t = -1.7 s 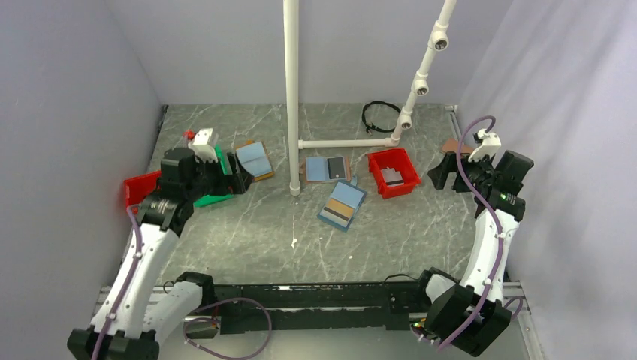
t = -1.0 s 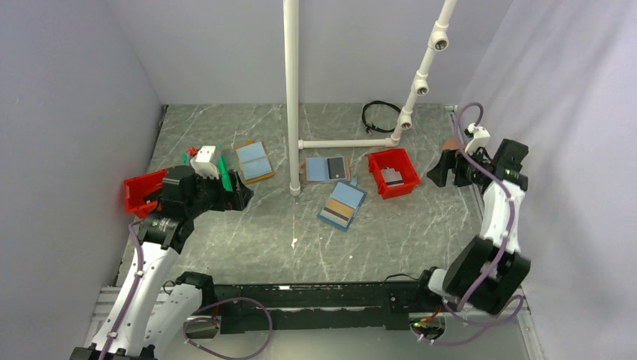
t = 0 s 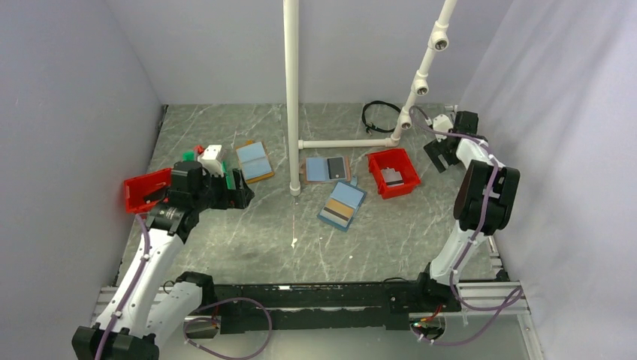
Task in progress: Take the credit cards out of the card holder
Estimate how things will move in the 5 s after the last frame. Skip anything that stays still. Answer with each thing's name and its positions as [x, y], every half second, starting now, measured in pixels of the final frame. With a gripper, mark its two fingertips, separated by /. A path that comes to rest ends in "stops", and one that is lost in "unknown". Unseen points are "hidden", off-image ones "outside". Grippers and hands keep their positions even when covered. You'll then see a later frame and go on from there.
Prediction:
robot's left gripper: [227, 193]/[253, 193] [226, 197]/[252, 196] [223, 197]/[250, 196] [223, 197]/[249, 196] [232, 194]/[257, 195] [266, 222]/[280, 214] [285, 242]/[298, 230] [308, 250]/[318, 247] [316, 246]/[325, 243] [318, 244]/[325, 242] [324, 242]/[324, 242]
robot's right gripper: [441, 168]/[464, 154] [443, 165]/[461, 148] [447, 155]/[458, 142] [451, 152]/[451, 151] [437, 160]/[437, 159] [356, 216]/[356, 216] [333, 260]/[329, 240] [349, 258]/[340, 237] [348, 256]/[340, 242] [345, 251]/[341, 242] [344, 253]/[340, 242]

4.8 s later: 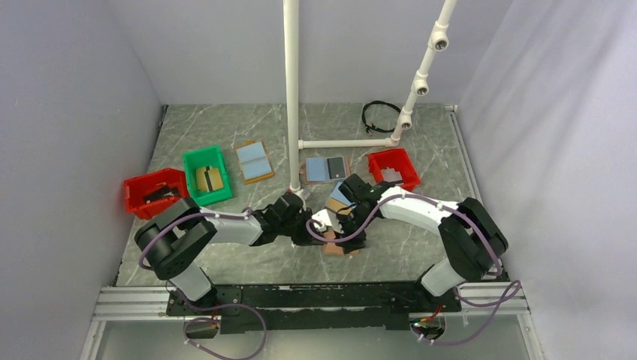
tan leather card holder: [341, 241] [341, 245] [340, 249] [339, 250] [338, 250] [336, 251] [331, 251] [325, 249] [323, 247] [321, 246] [316, 247]
robot's left gripper: [323, 242]/[325, 242] [322, 242]/[322, 242] [317, 243]/[317, 243] [299, 250]/[312, 244] [316, 246]/[327, 238] [326, 242]/[326, 242] [319, 243]/[319, 243] [312, 239]/[312, 239] [311, 235]/[311, 235] stops
robot's right gripper: [345, 253]/[340, 241] [340, 250]/[340, 250] [342, 252]/[342, 252] [340, 249]/[340, 248] [339, 249]/[339, 248] [336, 248]/[336, 247] [329, 260]/[329, 260] [335, 288]/[323, 275] [336, 262]/[327, 236] [334, 261]/[325, 234] [330, 255]/[323, 235]

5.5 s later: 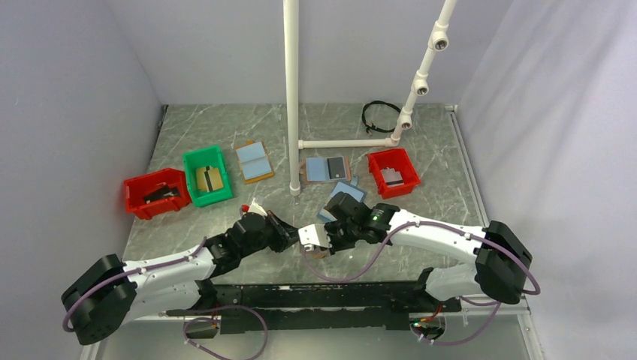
tan leather card holder: [317, 246] [316, 245] [319, 240] [323, 229] [323, 228] [324, 230] [325, 230] [326, 228] [320, 237] [308, 243] [308, 244]
robot's left gripper: [306, 233]/[306, 233] [307, 231]/[307, 231] [297, 240]/[311, 231] [289, 248]/[306, 244] [291, 246]/[304, 239] [297, 244]/[307, 239] [303, 242]/[303, 242] [309, 226]/[309, 226] [313, 230]/[313, 230] [279, 249]/[279, 249] [268, 248]/[281, 246]
robot's right gripper: [330, 244]/[330, 244] [331, 241]/[331, 241] [336, 233]/[336, 233] [340, 222]/[340, 221] [343, 223]/[343, 223] [345, 224]/[345, 224] [345, 225]/[345, 225] [344, 232]/[345, 227] [342, 225]/[344, 215] [340, 228]/[341, 219] [333, 232]/[333, 228]

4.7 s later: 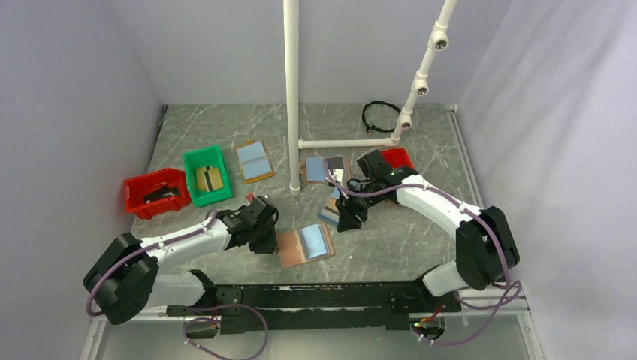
robot's left gripper: [273, 250]/[278, 249] [267, 244]/[280, 241] [291, 229]/[301, 227] [292, 238]/[302, 236] [294, 234]/[298, 232] [297, 236]/[297, 235] [296, 245]/[296, 245] stops
robot's right gripper: [338, 230]/[339, 222] [330, 232]/[330, 231] [324, 237]/[324, 237] [308, 244]/[308, 244] [304, 249]/[304, 249] [303, 252]/[303, 252] [305, 250]/[305, 250] [315, 231]/[315, 231] [318, 233]/[320, 229] stops

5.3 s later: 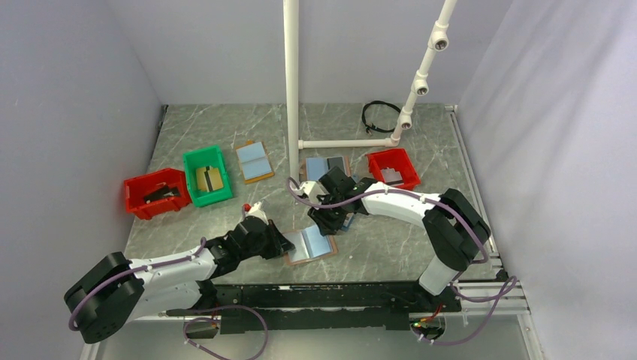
robot's left gripper: [293, 246]/[293, 245] [294, 245]/[294, 245] [295, 247]/[298, 246] [291, 248]/[303, 244] [293, 250]/[309, 247] [297, 249]/[314, 246] [305, 247]/[320, 244] stops
robot's right gripper: [322, 235]/[325, 228] [322, 240]/[324, 236] [317, 244]/[318, 241] [313, 240]/[314, 238] [312, 238]/[313, 236] [312, 241]/[313, 240] [312, 240]/[313, 239] [323, 224]/[324, 223] [327, 232]/[329, 230] stops

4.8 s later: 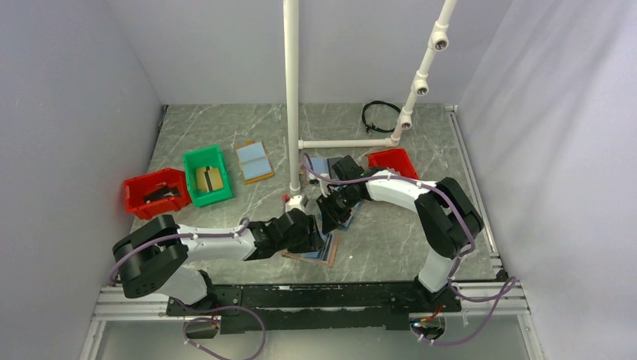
robot's left gripper: [309, 246]/[323, 245] [309, 246]/[322, 244] [306, 250]/[317, 247] [307, 251]/[315, 248] [310, 250]/[316, 248] [311, 250]/[317, 248] [308, 254]/[316, 250] [307, 254]/[316, 251] [305, 257]/[316, 253] [303, 259]/[314, 254] [300, 260]/[310, 256]
robot's right gripper: [323, 233]/[325, 231] [324, 229]/[328, 224] [323, 225]/[325, 222] [321, 241]/[321, 236] [327, 264]/[324, 257] [327, 262]/[324, 254] [326, 260]/[323, 253] [323, 259]/[320, 251] stops

